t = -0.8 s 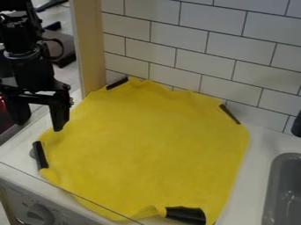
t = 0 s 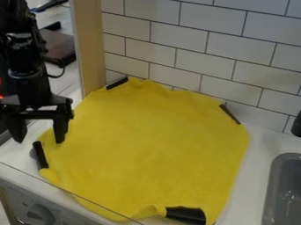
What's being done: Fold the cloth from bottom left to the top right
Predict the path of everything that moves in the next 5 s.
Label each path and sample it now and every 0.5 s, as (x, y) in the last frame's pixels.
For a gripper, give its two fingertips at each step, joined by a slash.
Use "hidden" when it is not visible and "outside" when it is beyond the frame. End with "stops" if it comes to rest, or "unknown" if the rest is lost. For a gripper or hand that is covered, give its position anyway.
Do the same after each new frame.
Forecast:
yellow cloth with black tape: (145, 150) (145, 150) (145, 150) (146, 151) (146, 151) (159, 151) (169, 148) (174, 146) (174, 147) stops
black robot gripper: (20, 142)/(59, 143) (24, 149)/(58, 150) (29, 153)/(57, 154) (35, 151)/(53, 151) (42, 150)/(50, 149) (93, 125)/(100, 124) (139, 112)/(145, 111) (155, 122)/(162, 121) (148, 131)/(164, 130) (136, 129)/(170, 129) (133, 115)/(173, 114)

